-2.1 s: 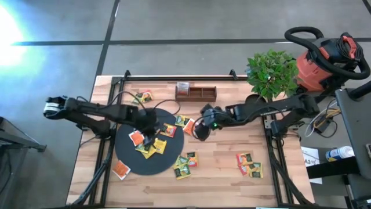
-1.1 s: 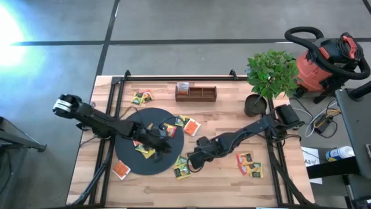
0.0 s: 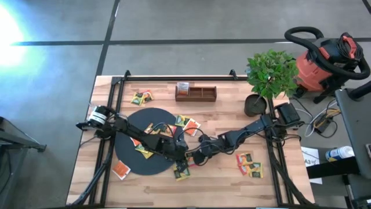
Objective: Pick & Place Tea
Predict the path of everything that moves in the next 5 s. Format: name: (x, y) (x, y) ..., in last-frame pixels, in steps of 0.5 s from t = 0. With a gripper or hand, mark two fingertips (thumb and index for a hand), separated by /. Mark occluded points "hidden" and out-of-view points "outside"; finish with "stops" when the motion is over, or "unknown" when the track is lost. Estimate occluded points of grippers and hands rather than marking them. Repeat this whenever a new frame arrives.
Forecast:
red and yellow tea bag: (192, 159) (191, 159) (191, 152) (192, 145) stops
robot's left gripper: (186, 158)/(187, 161) (186, 156)/(188, 159) (186, 152)/(187, 155) (183, 134)/(184, 137) (184, 132)/(184, 135) (184, 135)/(185, 139) (183, 132)/(184, 136) (183, 135)/(184, 139) (183, 137)/(183, 141) (182, 139)/(182, 143) (186, 142)/(186, 145)
robot's right gripper: (194, 159)/(198, 157) (194, 157)/(196, 156) (194, 154)/(194, 154) (195, 144)/(195, 144) (194, 142)/(194, 142) (192, 142)/(192, 142) (195, 144)/(195, 144) stops

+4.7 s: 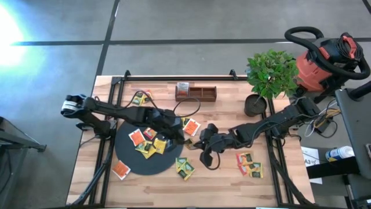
red and yellow tea bag: (190, 144) (190, 143) (191, 142) (195, 120) (195, 94) (194, 89) (193, 90) (192, 89) (192, 88) hidden hidden
human hand: outside outside outside outside (161, 207)/(158, 203) (165, 205)/(166, 200) (167, 204)/(171, 198) (170, 201)/(175, 195) (170, 200)/(176, 193) outside outside
robot's left gripper: (184, 140)/(184, 144) (186, 143)/(186, 145) (187, 141)/(187, 141) (190, 120)/(190, 120) (191, 91)/(191, 91) (192, 84)/(192, 84) (189, 90)/(189, 90) (188, 86)/(188, 86) (188, 86)/(188, 86) (190, 79)/(190, 82) (190, 79)/(190, 83)
robot's right gripper: (194, 145)/(194, 145) (193, 145)/(193, 145) (195, 145)/(195, 144) (207, 133)/(211, 126) (211, 120)/(216, 116) (214, 118)/(219, 115) (215, 118)/(220, 115) (216, 119)/(221, 116) stops

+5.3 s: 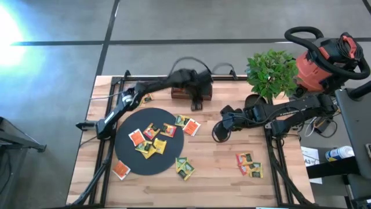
green and yellow tea bag: (256, 170) (256, 170) (256, 170) hidden hidden hidden hidden hidden hidden (229, 157) (226, 159)
red and yellow tea bag: (244, 158) (244, 158) (244, 158) (243, 159) (241, 160) hidden (225, 147) (223, 142) (221, 135) stops
red and yellow tea bag: (246, 169) hidden hidden (245, 169) (242, 168) hidden (225, 155) (224, 150) (222, 144) stops
robot's left gripper: (200, 98)/(200, 101) (196, 130)/(196, 134) (202, 151)/(202, 155) (198, 154)/(198, 158) (187, 148)/(187, 152) (189, 145)/(190, 148) (194, 146)/(195, 149) (194, 146)/(195, 149) (196, 146)/(197, 150) (212, 158)/(213, 161) (214, 157)/(215, 160)
robot's right gripper: (216, 128)/(221, 124) (235, 151)/(238, 146) (251, 174)/(255, 170) (251, 180)/(254, 176) (237, 173)/(239, 170) (217, 162)/(220, 160) (227, 163)/(230, 161) (222, 152)/(225, 150) (223, 156)/(226, 153) (235, 156)/(237, 155) (232, 159)/(234, 158)

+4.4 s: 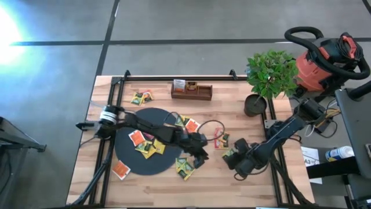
green and yellow tea bag: (230, 156) (227, 158) (223, 160) (222, 162) (220, 163) (220, 163) (219, 162) (219, 161) (214, 160) (203, 153) (200, 149)
robot's left gripper: (208, 156)/(209, 159) (212, 161)/(214, 164) (215, 154)/(217, 156) (212, 157)/(214, 159) (212, 161)/(214, 163) (212, 163)/(214, 164) (212, 165)/(214, 167) (213, 163)/(215, 164) (211, 163)/(211, 163) (201, 152)/(201, 152) (192, 146)/(192, 146)
robot's right gripper: (234, 156)/(237, 154) (232, 158)/(234, 158) (229, 158)/(231, 158) (228, 159)/(230, 158) (227, 161)/(229, 160) (225, 162)/(227, 162) (225, 162)/(226, 161) (222, 161)/(223, 161) (221, 161)/(222, 160) (217, 159)/(217, 157) (209, 151)/(209, 147)

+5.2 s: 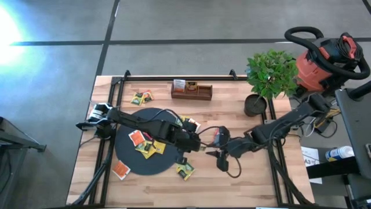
green and yellow tea bag: (201, 148) (203, 149) (205, 149) (206, 149) (204, 147) (204, 137) (204, 127) (202, 120) (202, 117) stops
robot's left gripper: (194, 146)/(194, 146) (193, 148)/(193, 148) (198, 150)/(198, 150) (200, 150)/(200, 150) (198, 140)/(199, 145) (190, 126)/(192, 132) (188, 119)/(190, 123) (191, 115)/(192, 119) (196, 113)/(197, 116) (199, 113)/(199, 115) (198, 112)/(198, 112)
robot's right gripper: (206, 153)/(207, 147) (205, 151)/(206, 144) (204, 153)/(205, 146) (205, 151)/(205, 150) (205, 150)/(205, 150) (206, 140)/(206, 140) (206, 124)/(206, 124) (205, 118)/(205, 118) stops

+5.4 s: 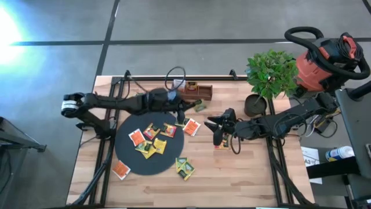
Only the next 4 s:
green and yellow tea bag: (199, 105) (203, 93) (204, 86) stops
human hand: outside outside (171, 203)/(173, 199) (171, 201)/(174, 195) (172, 199)/(175, 193) (173, 197)/(178, 191) (173, 195)/(179, 189) (175, 193)/(181, 186) outside
robot's left gripper: (195, 104)/(195, 104) (202, 89)/(202, 89) (202, 83)/(202, 83) (202, 87)/(202, 87) (203, 87)/(203, 87) (203, 85)/(203, 85) (202, 83)/(202, 85) (204, 77)/(205, 80) (203, 87)/(203, 90)
robot's right gripper: (205, 123)/(208, 118) (207, 127)/(210, 124) (212, 130)/(215, 129) (214, 130)/(217, 128) stops

